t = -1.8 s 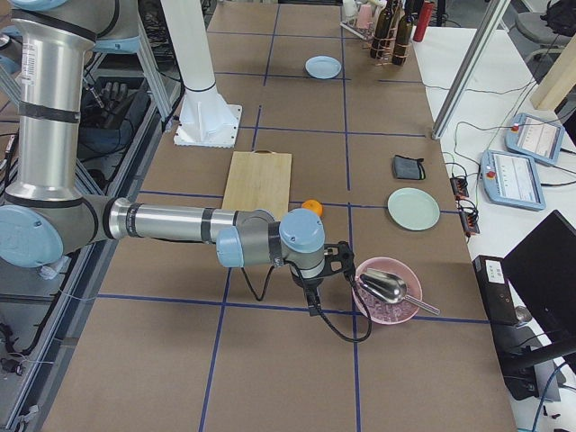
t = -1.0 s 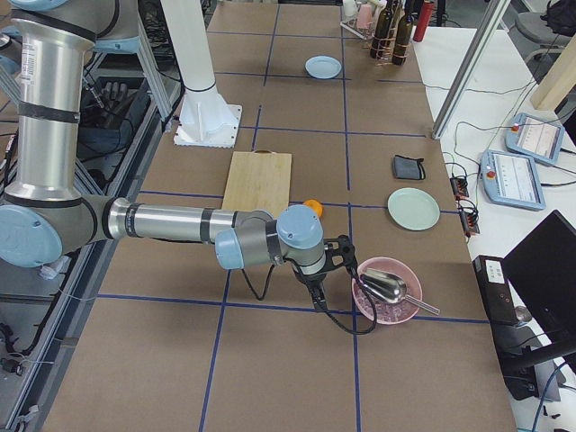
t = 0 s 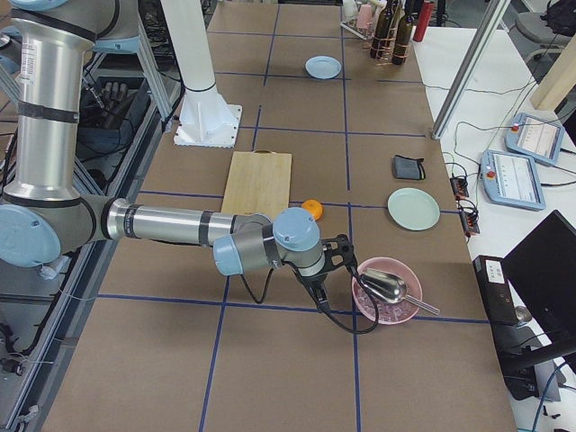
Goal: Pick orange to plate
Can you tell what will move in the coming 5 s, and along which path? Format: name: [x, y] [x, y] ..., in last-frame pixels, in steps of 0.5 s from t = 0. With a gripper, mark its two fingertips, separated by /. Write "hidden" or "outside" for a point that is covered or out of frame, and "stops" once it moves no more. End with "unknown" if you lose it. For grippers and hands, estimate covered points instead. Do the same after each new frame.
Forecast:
light blue plate: [323, 67] [323, 67] [323, 67] [323, 67] [323, 67] [323, 68] [322, 69] [321, 70] [328, 75] [325, 99] [322, 123]
robot's left gripper: outside/[330, 3] [332, 27]/[327, 32] [327, 45]/[326, 50] [323, 54]/[323, 58] [323, 57]/[322, 61] [323, 58]/[322, 61] [322, 60]/[321, 63] [322, 61]/[322, 61] [330, 68]/[329, 68] [326, 102]/[326, 103] [323, 116]/[322, 116]
robot's right gripper: [314, 274]/[324, 305] [308, 278]/[317, 309] [304, 280]/[313, 311] stops

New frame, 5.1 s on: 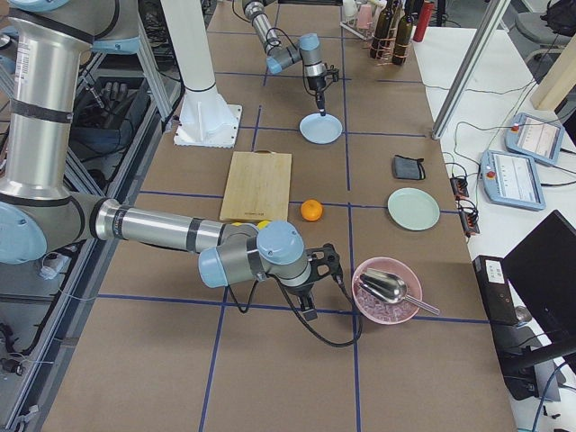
orange: [311, 210] [311, 210] [311, 210] hidden hidden [311, 210] [311, 210] [311, 210] [311, 210] [313, 205] [315, 198]
robot's left gripper: [322, 116]/[322, 117] [323, 111]/[322, 116] [335, 72]/[331, 81] [346, 24]/[341, 32] outside/[336, 4] outside stops
robot's right gripper: [303, 280]/[312, 311] [304, 279]/[313, 310] [317, 261]/[327, 291] [334, 225]/[343, 253] [347, 190]/[355, 214] [347, 169]/[355, 190] [330, 180]/[336, 199] [319, 194]/[325, 213] [314, 199]/[320, 218] [311, 203]/[317, 220] [314, 193]/[320, 208]

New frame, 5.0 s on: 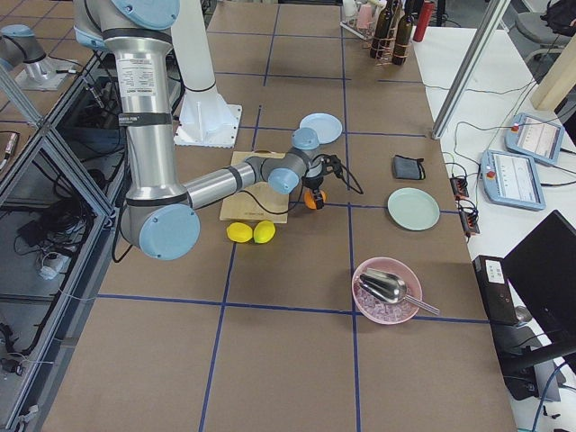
orange: [315, 199] [319, 166] [323, 134] [324, 126] [323, 126] hidden hidden hidden [323, 126] stops
robot's right gripper: [314, 194]/[319, 209] [322, 146]/[327, 161] [323, 125]/[326, 137] [324, 122]/[325, 133] [322, 120]/[324, 132] [331, 112]/[333, 124] [364, 132]/[373, 148] [378, 192]/[393, 213] [341, 267]/[351, 295] [328, 282]/[335, 312] [318, 277]/[325, 308]

